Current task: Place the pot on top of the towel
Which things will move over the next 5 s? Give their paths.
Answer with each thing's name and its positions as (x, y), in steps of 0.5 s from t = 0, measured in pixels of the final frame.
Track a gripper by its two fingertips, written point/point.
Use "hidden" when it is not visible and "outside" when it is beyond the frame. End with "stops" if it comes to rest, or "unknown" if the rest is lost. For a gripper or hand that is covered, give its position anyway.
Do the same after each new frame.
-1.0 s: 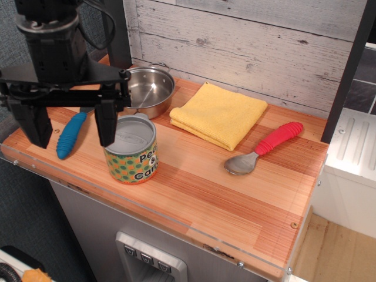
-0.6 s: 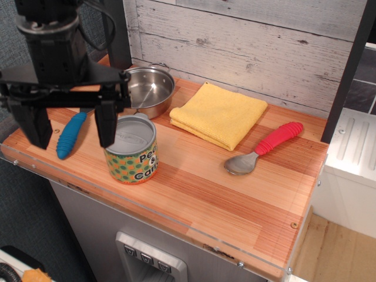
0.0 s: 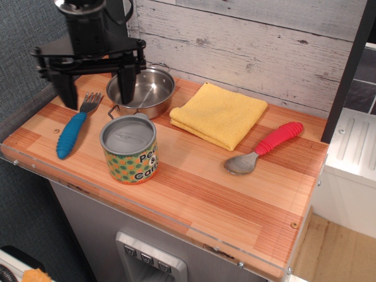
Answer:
steel pot: (141, 93) (141, 93) (141, 93) (141, 93) (141, 93) (143, 90) (145, 87) (147, 72) (172, 76) (201, 89) (214, 97)
black robot gripper: (72, 109)/(127, 103) (91, 99)/(136, 92) (96, 91)/(135, 84) (94, 101)/(129, 95) (101, 105)/(122, 102) (108, 105)/(120, 99) (112, 102)/(122, 95) (118, 94)/(126, 86) (149, 106)/(156, 97) (182, 120)/(189, 110) (199, 128)/(205, 118)

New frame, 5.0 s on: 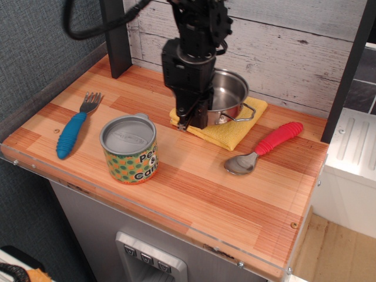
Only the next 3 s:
steel pot: (214, 97) (211, 99) (213, 105) stops
black robot gripper: (199, 128)/(205, 118) (196, 127)/(204, 116) (194, 125)/(205, 115) (180, 116)/(204, 94) (160, 99)/(196, 82) (130, 85)/(176, 86) (85, 70)/(132, 76)

